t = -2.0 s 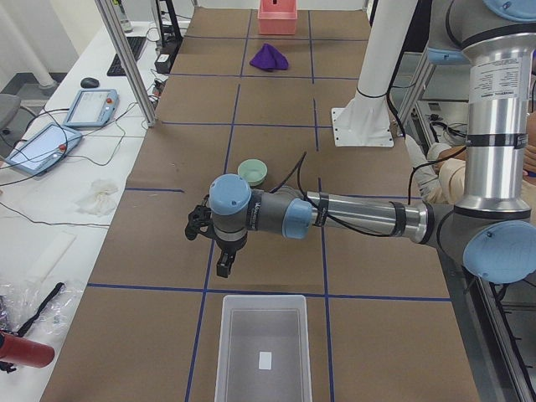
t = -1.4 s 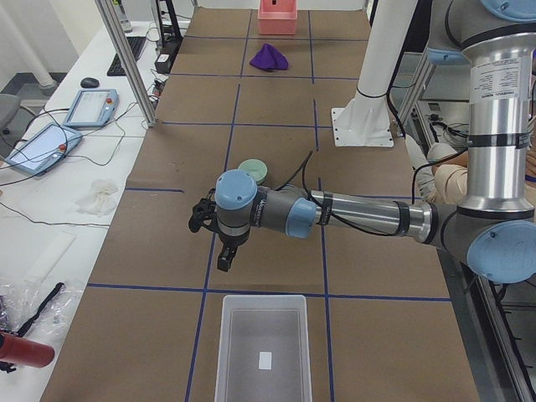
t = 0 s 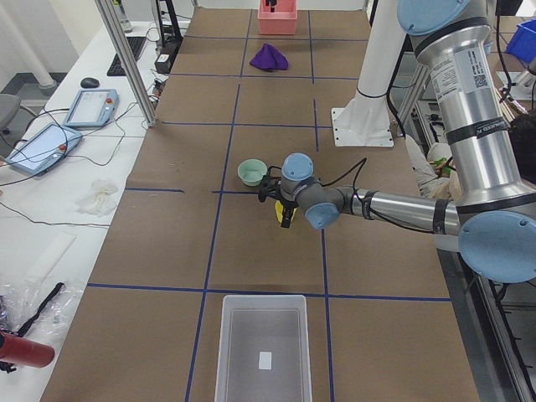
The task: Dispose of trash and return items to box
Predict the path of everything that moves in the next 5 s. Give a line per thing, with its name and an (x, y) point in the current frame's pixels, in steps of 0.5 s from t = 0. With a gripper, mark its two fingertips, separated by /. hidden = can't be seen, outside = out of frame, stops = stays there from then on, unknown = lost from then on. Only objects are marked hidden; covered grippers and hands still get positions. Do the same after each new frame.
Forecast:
yellow cup: (285, 213) (285, 213) (284, 213) (280, 210) (276, 208) (266, 223) (248, 266) (243, 282) (239, 296) hidden hidden
purple cloth: (269, 59) (269, 59) (269, 59) (269, 59) (269, 59) (269, 59) (269, 59) (269, 59) (269, 58) (266, 52) (264, 46)
robot's left gripper: (285, 225)/(289, 203) (287, 231)/(290, 209) (284, 232)/(288, 213) (284, 219)/(285, 217) (281, 205)/(281, 204) (266, 230)/(266, 229) (244, 273)/(244, 272) (227, 284)/(228, 283) (234, 306)/(235, 305) (254, 338)/(254, 336) (265, 349)/(266, 348)
robot's right gripper: (273, 15)/(268, 9) (273, 15)/(269, 10) (273, 16)/(269, 10) (274, 16)/(269, 10) (274, 18)/(269, 12) (274, 24)/(269, 19) (273, 42)/(271, 37) (271, 52)/(272, 46) (268, 55)/(270, 50) (267, 52)/(268, 52) (263, 41)/(263, 41)

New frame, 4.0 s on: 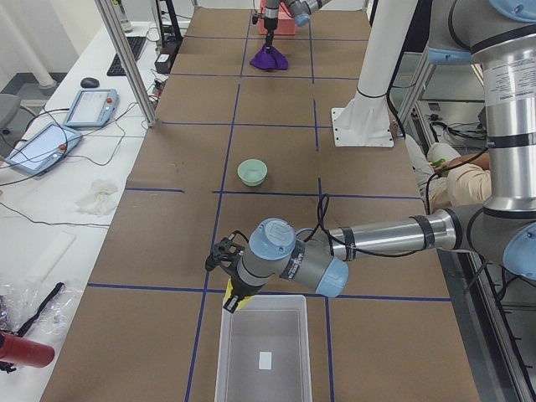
yellow cup: (239, 296) hidden hidden hidden hidden (273, 327) stops
purple cloth: (269, 59) (267, 53) (265, 47) (263, 40) (263, 32) (262, 23) (269, 14) (283, 3) (285, 4) stops
robot's left gripper: (233, 304)/(233, 303) (252, 335)/(252, 334) (265, 349)/(265, 348) (269, 336)/(269, 335) (270, 337)/(271, 334) (261, 339)/(267, 321) (238, 319)/(249, 296) (214, 295)/(225, 273) (204, 266)/(213, 244) (212, 221)/(218, 202) (234, 190)/(237, 173)
robot's right gripper: (269, 55)/(270, 50) (268, 53)/(268, 52) (263, 43)/(263, 42) (260, 30)/(260, 30) (257, 23)/(257, 23) (257, 13)/(258, 13) (270, 1)/(270, 1) outside outside outside outside

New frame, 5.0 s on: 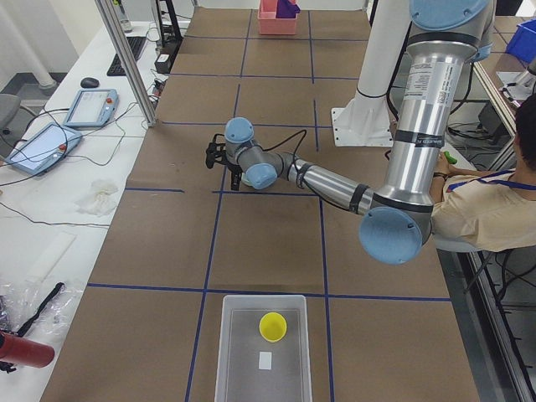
light green bowl: (252, 173) (252, 173) (252, 173) (252, 172) (250, 190) (246, 232) (242, 273) (253, 326) (264, 362) hidden hidden
purple cloth: (287, 8) (285, 12) (282, 16) stops
robot's left gripper: (236, 188)/(239, 172) (248, 186)/(250, 170) (250, 187)/(252, 174) (252, 185)/(252, 183) (244, 176)/(244, 175) (221, 198)/(221, 197) (225, 276)/(225, 275) (242, 353)/(243, 352) (257, 387)/(257, 386) (271, 400)/(271, 399) outside/(272, 397)
robot's right gripper: outside outside outside outside outside (266, 2)/outside (260, 4)/outside stops

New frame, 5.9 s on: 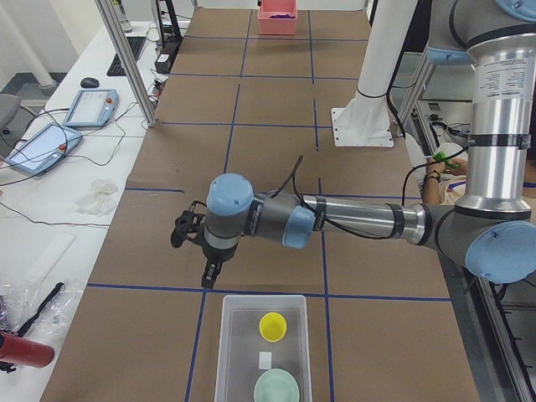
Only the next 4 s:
robot's left gripper: (209, 285)/(218, 262) (220, 207)/(229, 189) (230, 194)/(241, 175) (228, 221)/(241, 201) (222, 223)/(235, 201) (218, 237)/(233, 215) (218, 234)/(233, 211) (219, 239)/(234, 216) (231, 255)/(241, 230)
robot's right gripper: (260, 8)/(259, 3) (262, 13)/(261, 7) (266, 14)/(265, 8) (268, 14)/(265, 7) (272, 19)/(270, 12) (273, 20)/(270, 13) (271, 15)/(268, 8) stops

